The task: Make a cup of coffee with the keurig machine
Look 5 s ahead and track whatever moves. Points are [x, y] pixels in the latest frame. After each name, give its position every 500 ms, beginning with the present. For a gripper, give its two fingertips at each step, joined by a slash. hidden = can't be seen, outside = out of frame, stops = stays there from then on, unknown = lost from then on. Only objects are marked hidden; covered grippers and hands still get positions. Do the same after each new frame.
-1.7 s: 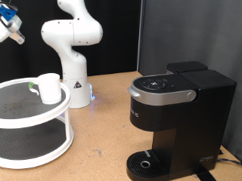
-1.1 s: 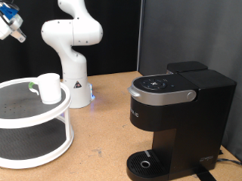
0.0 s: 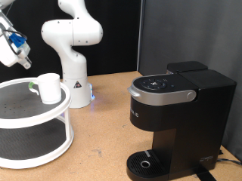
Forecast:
white mug with green-taped handle: [48, 89] [48, 89] [48, 89] [48, 89] [48, 89] [48, 88] [49, 87] [56, 83] [70, 83] [79, 87] [86, 91]
gripper: [29, 61]/[29, 61] [30, 73]/[30, 70] [32, 79]/[34, 72] [32, 86]/[36, 77] [33, 90]/[37, 80] [35, 88]/[37, 83] [35, 86]/[36, 85] [38, 82]/[38, 82] [52, 79]/[52, 78] [62, 80]/[63, 79] [69, 85]/[70, 84]

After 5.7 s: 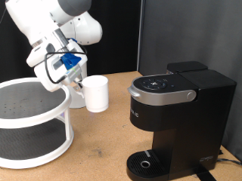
white mug with green-taped handle: [94, 94] [99, 106] [102, 118] [100, 127] [104, 132] [118, 133] [129, 137] [137, 141] [141, 145] [142, 147] [143, 148]
gripper: [80, 87]/[81, 86] [84, 94]/[85, 93] [90, 107]/[90, 106] [89, 117]/[90, 116] [89, 124]/[89, 123] [99, 127]/[100, 126] [111, 128]/[112, 127] [122, 132]/[123, 131] [127, 136]/[127, 135] [129, 140]/[129, 139] [129, 140]/[130, 139]

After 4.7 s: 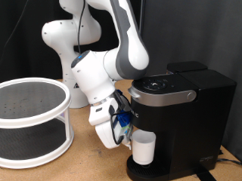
gripper: [129, 140]/[129, 139] [129, 141]/[130, 137] [124, 144]/[129, 131] [108, 134]/[116, 118] [103, 130]/[111, 114] [106, 112]/[114, 99] [113, 86]/[119, 73] [114, 64]/[120, 53] [136, 45]/[148, 35] [156, 37]/[169, 24] [154, 52]/[162, 36]

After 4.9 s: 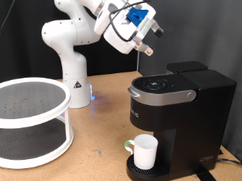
gripper: [154, 51]/[163, 36] [149, 57]/[156, 42] [149, 61]/[153, 49] [149, 51]/[147, 41] [151, 51]/[146, 42] [158, 55]/[152, 49] [161, 58]/[154, 51] [159, 64]/[153, 56] [157, 71]/[154, 67] [154, 75]/[154, 74] [152, 83]/[152, 83]

